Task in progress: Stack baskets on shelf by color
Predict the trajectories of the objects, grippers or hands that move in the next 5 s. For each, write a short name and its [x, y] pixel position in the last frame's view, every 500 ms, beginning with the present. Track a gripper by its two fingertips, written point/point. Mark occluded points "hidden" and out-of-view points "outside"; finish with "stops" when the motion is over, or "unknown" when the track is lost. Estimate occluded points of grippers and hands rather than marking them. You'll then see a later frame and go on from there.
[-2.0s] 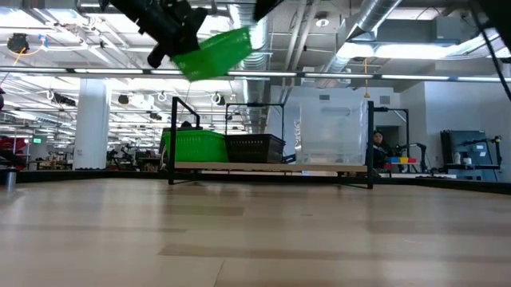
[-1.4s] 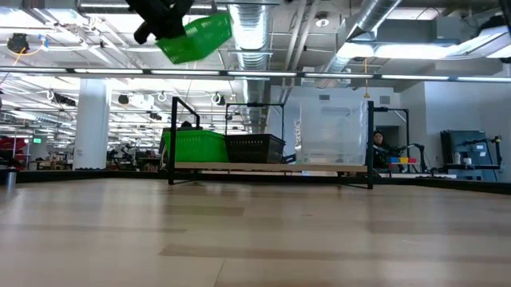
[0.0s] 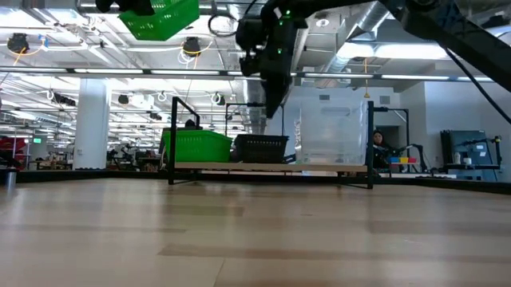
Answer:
green plastic basket: [160, 16] [160, 16] [158, 18] [156, 20] [156, 20] [156, 20] [155, 20] [185, 35] [193, 19] [166, 1] [148, 0]
black plastic basket: [261, 149] [261, 149] [261, 148] [260, 148] [267, 148] [271, 148] stops
left gripper: [150, 18]/[155, 14] [150, 18]/[155, 14] [149, 21]/[154, 16] [147, 22]/[151, 17] [146, 22]/[151, 18] [146, 22]/[151, 18] [145, 23]/[150, 18] [173, 35]/[178, 31] outside outside outside
right gripper: [267, 119]/[271, 118] [267, 141]/[271, 141] [263, 139]/[267, 139] [270, 141]/[274, 141] [283, 143]/[287, 143] [263, 130]/[266, 130] [230, 110]/[233, 109] [292, 50]/[296, 48] [314, 25]/[317, 25] [254, 69]/[257, 70] [210, 116]/[214, 117]

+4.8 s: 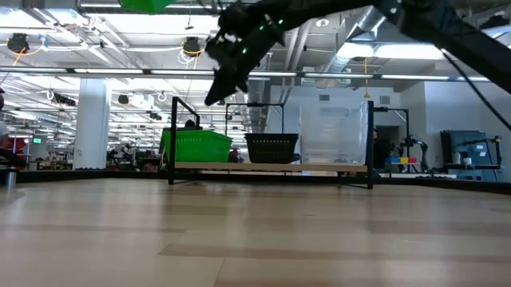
green plastic basket: [148, 0] [148, 0] [148, 0] [195, 17] [240, 63] [225, 69] [220, 73] [228, 93] [233, 67] [217, 52] [220, 62]
green plastic basket: [196, 147] [204, 144] [218, 146] stops
left gripper: outside outside outside [180, 13]/[185, 10] [214, 65]/[218, 62] [200, 77]/[204, 74] [195, 76]/[200, 74] [203, 96]/[208, 94] [211, 69]/[216, 67] [215, 50]/[220, 48] [215, 60]/[220, 59]
right gripper: [205, 104]/[208, 106] [218, 133]/[222, 135] [229, 100]/[232, 101] [288, 45]/[291, 45] outside outside outside outside outside [356, 12]/[359, 13] [358, 17]/[362, 18]

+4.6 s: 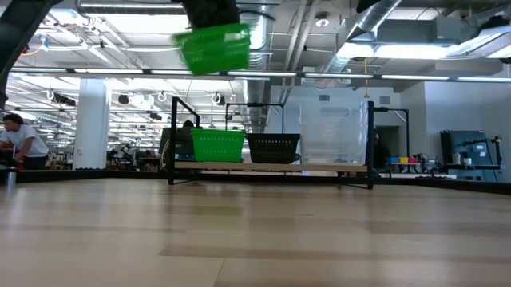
green plastic basket: [213, 49] [221, 65] [230, 81] [238, 97] [234, 103] [230, 109] [227, 113] [227, 114] [217, 127] stops
left gripper: [216, 46]/[220, 45] [215, 64]/[219, 62] [213, 82]/[218, 80] [212, 100]/[217, 97] [208, 106]/[213, 104] [204, 112]/[209, 110] [202, 116]/[207, 114] [203, 112]/[210, 110] [201, 102]/[213, 102] [214, 49]/[222, 49] [193, 14]/[197, 13]
right gripper: [356, 12]/[359, 13] [359, 19]/[362, 20] [362, 26]/[365, 27] [365, 33]/[368, 33] [363, 33]/[367, 33] [362, 33]/[365, 33] [361, 33]/[364, 33] [360, 33]/[363, 33] [359, 31]/[362, 32] [331, 45]/[334, 46] [277, 72]/[280, 73]

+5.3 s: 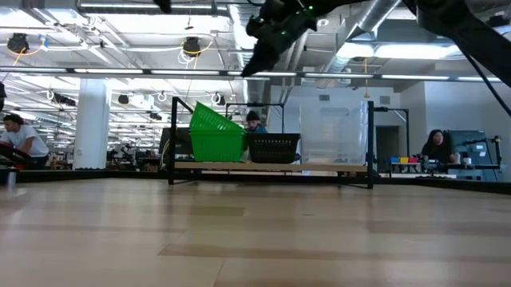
left gripper: [165, 13]/[170, 12] [152, 26]/[156, 25] stops
right gripper: [241, 76]/[244, 77] [233, 106]/[236, 108] [234, 115]/[239, 117] [230, 125]/[238, 129] [231, 127]/[239, 130] [234, 125]/[239, 127] [232, 124]/[236, 127] [236, 134]/[243, 137] [237, 136]/[244, 140] [235, 127]/[240, 130] [231, 122]/[237, 125]

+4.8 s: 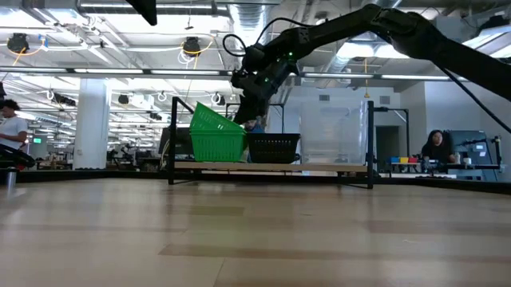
green plastic basket: [216, 127] [216, 127] [216, 127] [216, 127] [216, 127] [216, 127] [216, 127] [222, 124] [226, 120] [224, 123] [219, 132]
right gripper: [232, 123]/[237, 125] [230, 121]/[236, 124] [220, 117]/[226, 120] [221, 119]/[229, 123] [219, 107]/[224, 109] [234, 128]/[242, 132] [232, 129]/[236, 131] [236, 123]/[239, 124] [238, 117]/[241, 118] [236, 113]/[239, 115] [244, 103]/[247, 104]

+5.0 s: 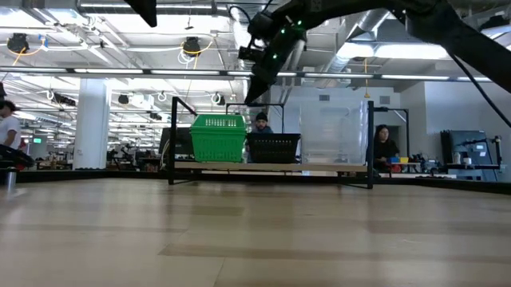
black plastic basket: hidden hidden hidden hidden hidden hidden [488, 4] [485, 11] [470, 28] [374, 38] [297, 46]
left gripper: [152, 28]/[156, 26] [192, 91]/[196, 90] [216, 111]/[220, 110] [209, 96]/[214, 95] [164, 78]/[168, 78] [112, 72]/[118, 71] [92, 78]/[100, 77] [95, 77]/[103, 75] [97, 76]/[105, 75] [104, 75]/[112, 73] [110, 74]/[118, 72]
right gripper: [244, 103]/[247, 104] [305, 60]/[308, 61] [339, 42]/[342, 42] [348, 54]/[351, 54] [390, 57]/[395, 57] [431, 53]/[436, 52] outside outside [485, 21]/[489, 24] [392, 36]/[397, 38] [319, 48]/[323, 50]

